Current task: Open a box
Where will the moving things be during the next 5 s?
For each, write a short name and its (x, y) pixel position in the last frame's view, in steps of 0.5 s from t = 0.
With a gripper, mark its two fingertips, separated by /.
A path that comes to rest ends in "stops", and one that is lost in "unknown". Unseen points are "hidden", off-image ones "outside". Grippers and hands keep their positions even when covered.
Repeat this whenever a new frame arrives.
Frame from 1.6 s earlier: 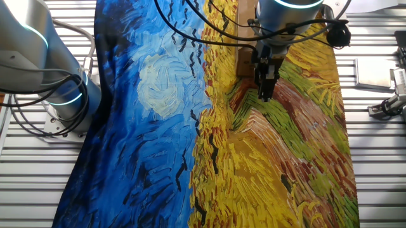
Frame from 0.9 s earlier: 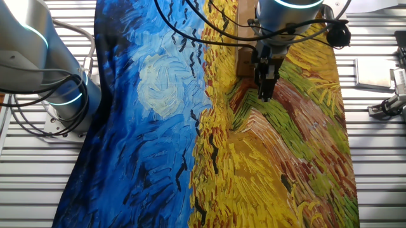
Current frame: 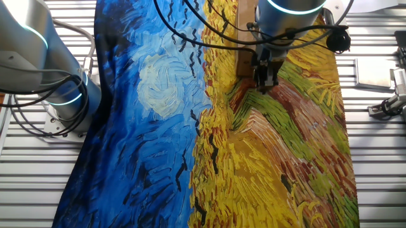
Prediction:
gripper: (258, 75)/(260, 91) (259, 83)/(259, 84) (258, 83)/(258, 83) (254, 91)/(254, 91) (251, 104)/(251, 104) (258, 89)/(258, 89) (262, 69)/(262, 69) stops

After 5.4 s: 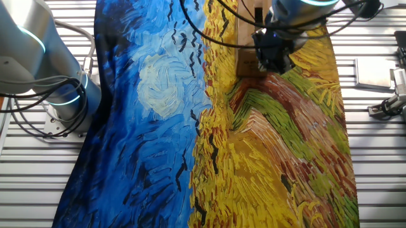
gripper: (263, 69)/(263, 69) (270, 43)/(270, 43) (270, 26)/(270, 26) (257, 26)/(257, 26) (254, 24)/(254, 24) (254, 23)/(254, 23) (253, 24)/(253, 24) (252, 23)/(252, 23) (231, 24)/(231, 24) (231, 32)/(231, 32) (232, 30)/(232, 30)

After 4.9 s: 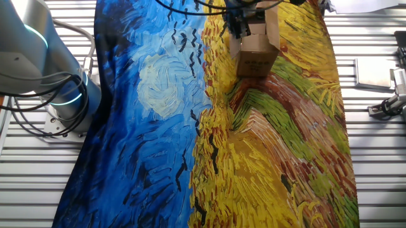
gripper: (232, 32)/(232, 32) (238, 21)/(238, 21) (238, 21)/(238, 21) (239, 21)/(239, 21) (239, 21)/(239, 21) (240, 22)/(240, 22) (252, 24)/(252, 24) (263, 22)/(263, 22) (274, 22)/(274, 22) (283, 30)/(283, 30) (284, 33)/(284, 33)

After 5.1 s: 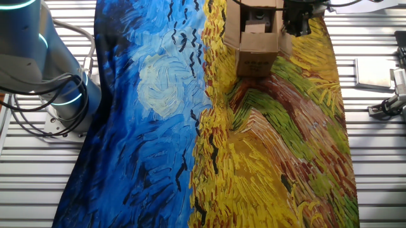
gripper: (283, 33)/(283, 33) (282, 26)/(282, 26) (264, 20)/(264, 20) (256, 20)/(256, 20) (256, 20)/(256, 20) (256, 20)/(256, 20) (256, 20)/(256, 20) (256, 21)/(256, 21) (255, 28)/(255, 28) (256, 32)/(256, 32) (256, 34)/(256, 34)

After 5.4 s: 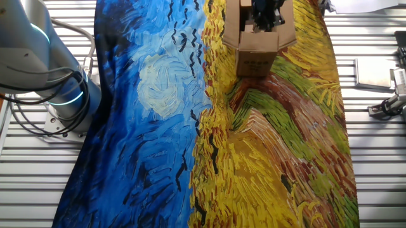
gripper: (256, 31)/(256, 31) (258, 27)/(258, 27) (258, 32)/(258, 32) (258, 35)/(258, 35) (259, 33)/(259, 33) (262, 38)/(262, 38) (264, 51)/(264, 51) (265, 56)/(265, 56) (265, 53)/(265, 53) (265, 37)/(265, 37) (263, 25)/(263, 25)

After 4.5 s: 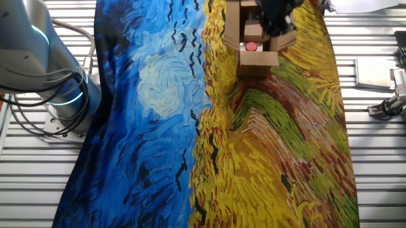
gripper: (265, 40)/(265, 40) (264, 27)/(264, 27) (261, 19)/(261, 19) (260, 19)/(260, 19) (260, 19)/(260, 19) (260, 19)/(260, 19) (260, 15)/(260, 15) (260, 2)/(260, 2) outside outside (262, 13)/(262, 13)

